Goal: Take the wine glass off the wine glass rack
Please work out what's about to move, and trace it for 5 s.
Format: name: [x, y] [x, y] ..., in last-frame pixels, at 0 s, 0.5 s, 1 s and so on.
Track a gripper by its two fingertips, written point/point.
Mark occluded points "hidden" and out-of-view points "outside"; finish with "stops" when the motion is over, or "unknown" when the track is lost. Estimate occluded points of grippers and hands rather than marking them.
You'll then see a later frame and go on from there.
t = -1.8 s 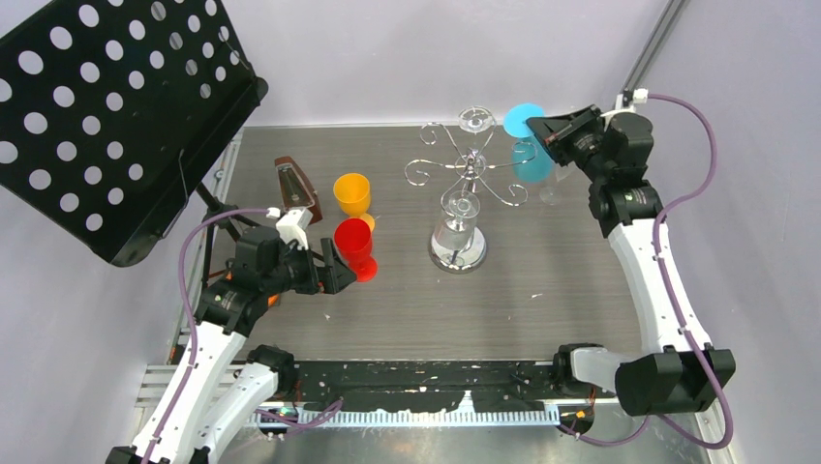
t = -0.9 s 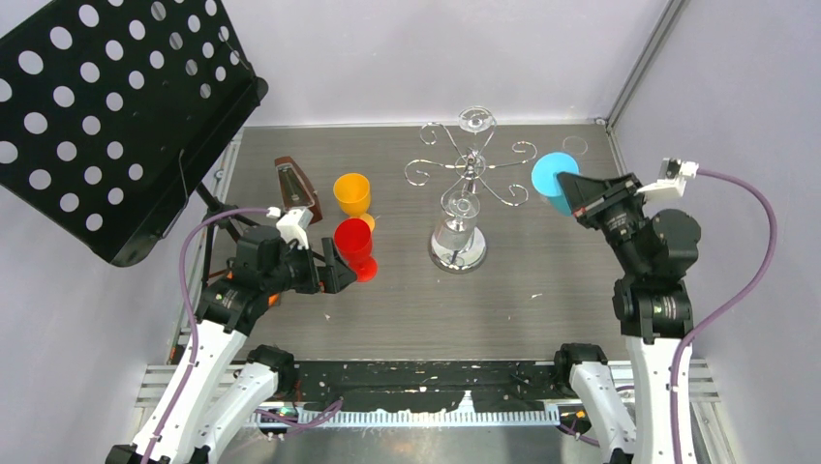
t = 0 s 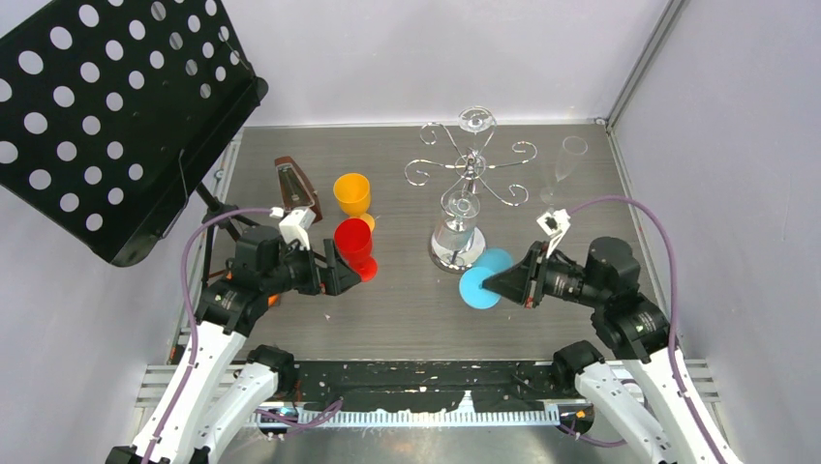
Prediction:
blue plastic wine glass: [486, 278] [450, 293] [413, 300] [378, 292] [356, 290] [348, 280] [349, 278] [350, 282] [354, 299] [357, 316] [356, 325]
robot's left gripper: [329, 274]/[359, 276] [338, 280]/[364, 282] [347, 291]/[368, 292] [351, 302]/[367, 304] [352, 309]/[367, 310] [356, 312]/[364, 313] [361, 313]/[361, 314] [361, 315]/[361, 315] [357, 332]/[358, 333] [352, 354]/[352, 356] [350, 356]/[350, 357]
robot's right gripper: [485, 281]/[485, 280] [450, 308]/[451, 308] [412, 327]/[412, 326] [379, 335]/[379, 334] [355, 345]/[355, 344] [344, 332]/[344, 331] [343, 331]/[344, 328] [353, 341]/[359, 311] [368, 306]/[379, 274] [384, 322]/[385, 288] [374, 342]/[369, 314]

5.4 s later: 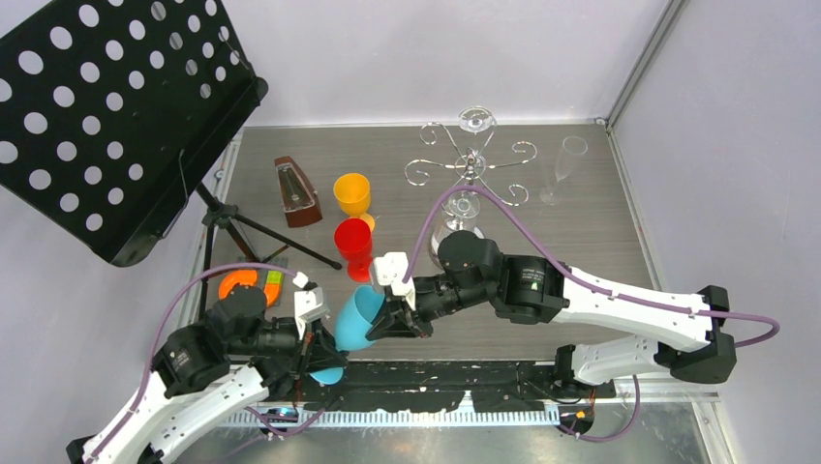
blue plastic wine glass: [354, 328] [355, 313] [365, 304] [371, 302] [382, 301] [446, 282] [520, 248] [558, 223] [577, 220] [586, 216] [587, 218]
robot's left gripper: [348, 357]/[349, 358] [346, 339]/[347, 341] [355, 327]/[356, 328] [350, 321]/[355, 331] [340, 305]/[358, 332] [332, 285]/[357, 302] [325, 275]/[351, 285] stops
robot's right gripper: [367, 333]/[367, 332] [368, 319]/[368, 318] [382, 307]/[382, 306] [377, 316]/[377, 315] [392, 313]/[392, 312] [452, 295]/[452, 295] [523, 249]/[524, 249] [555, 208]/[556, 208] [579, 204]/[580, 204] [579, 194]/[579, 195] [574, 197]/[587, 200]

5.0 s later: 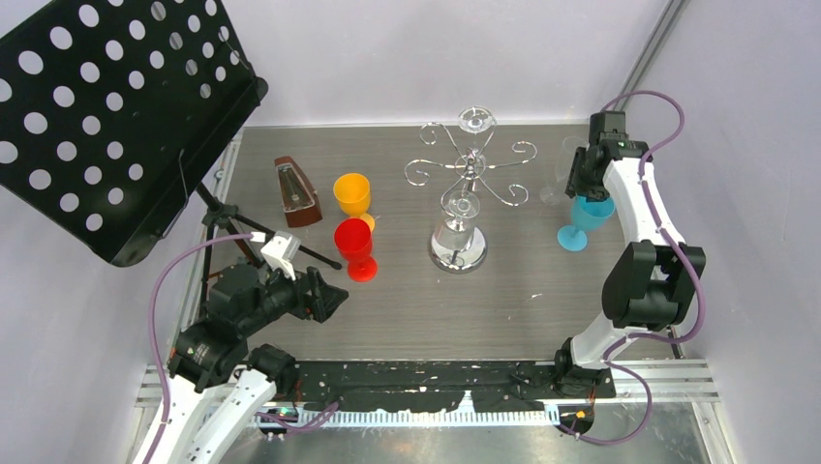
clear wine glass: [457, 220] [457, 220] [457, 220] [457, 220] [457, 220] [457, 220] [457, 219] [449, 215] [436, 207] [423, 197] [413, 190]
slim clear stemmed glass: [473, 145] [473, 145] [473, 145] [473, 145] [473, 145] [473, 145] [474, 145] hidden hidden hidden [496, 153]
robot's right gripper: [574, 196]/[588, 200] [585, 162]/[606, 167] [562, 135]/[589, 138] [496, 142]/[525, 134] [465, 152]/[491, 142] [458, 157]/[478, 149] [466, 152]/[468, 151] [470, 149]/[471, 149] [470, 145]/[471, 145] [470, 140]/[471, 140] [465, 137]/[466, 137]

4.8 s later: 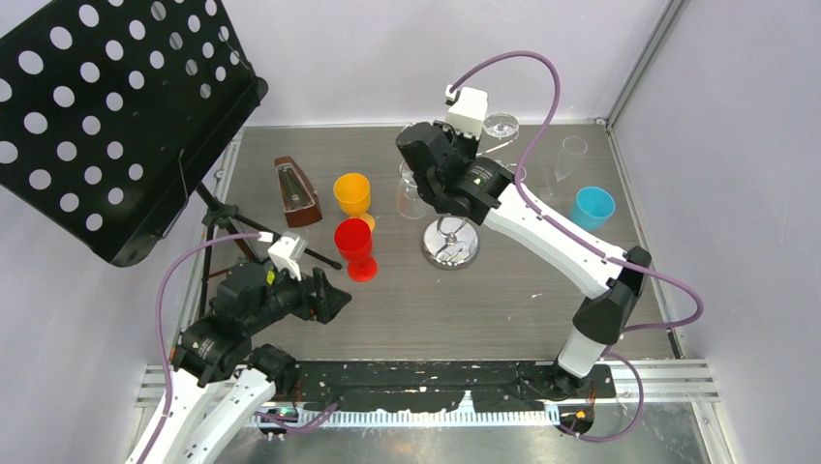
robot's left gripper: [325, 284]/[350, 294] [325, 284]/[350, 294] [325, 284]/[351, 294] [323, 283]/[351, 293] [332, 277]/[359, 283] [367, 251]/[383, 247] [388, 224]/[400, 215] [402, 199]/[409, 188] [407, 192]/[412, 183] [410, 186]/[414, 178] [412, 182]/[416, 175]
robot's right gripper: [466, 139]/[467, 139] [460, 136]/[464, 137] [451, 135]/[466, 140] [463, 132]/[485, 138] [480, 139]/[513, 141] [497, 190]/[531, 182] [503, 193]/[533, 184] [501, 198]/[530, 189] [503, 199]/[532, 190] stops

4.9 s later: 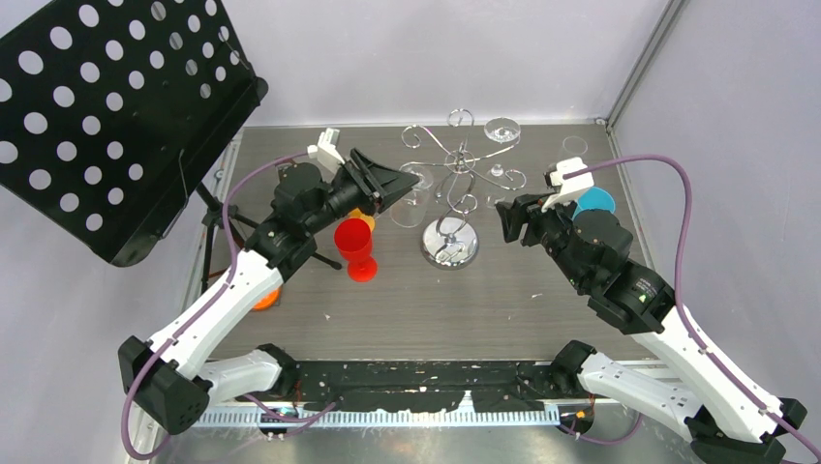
clear wine glass: [410, 195] [410, 195] [410, 195] [409, 194] [406, 192] [400, 192] [395, 190] [394, 187] [398, 181] [406, 178] [413, 181]
robot's left gripper: [412, 183]/[416, 176] [410, 183]/[414, 177] [407, 183]/[410, 179] [408, 181]/[410, 177] [408, 179]/[408, 178] [400, 179]/[401, 179] [395, 176]/[396, 176] [394, 170]/[394, 169] [398, 162]/[399, 162] [410, 160]/[410, 160] [416, 163]/[417, 162]

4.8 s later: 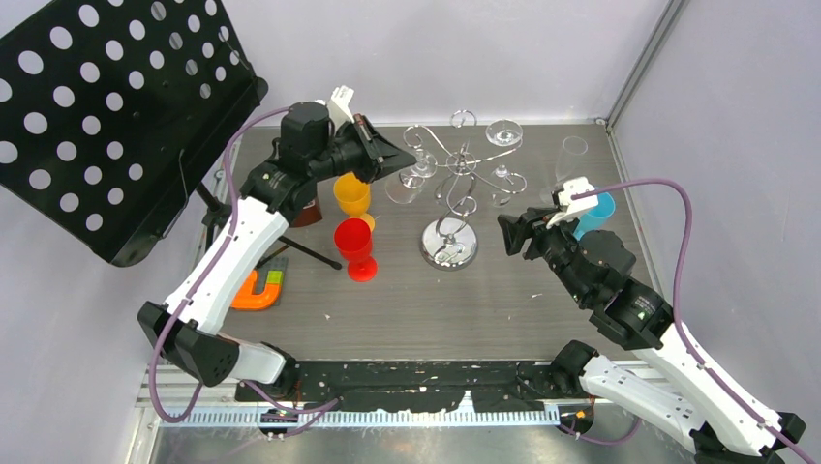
clear wine glass: [410, 177] [417, 185] [418, 198] [414, 220] [405, 251] [397, 283] [397, 286] [403, 288] [409, 289] [410, 290] [411, 297]
robot's left gripper: [415, 159]/[415, 159] [419, 167]/[420, 166] [426, 180]/[426, 180] [417, 207]/[418, 207] [412, 246]/[412, 246] [401, 284]/[401, 284] [403, 296]/[403, 297] [407, 307]/[407, 308] [412, 315]/[412, 316] [412, 312]/[413, 313] [421, 320]/[421, 321]
robot's right gripper: [499, 216]/[525, 208] [500, 217]/[526, 209] [502, 218]/[528, 211] [502, 223]/[528, 215] [501, 244]/[524, 232] [485, 275]/[502, 262] [470, 298]/[483, 288] [456, 302]/[466, 296] [451, 301]/[459, 300] stops

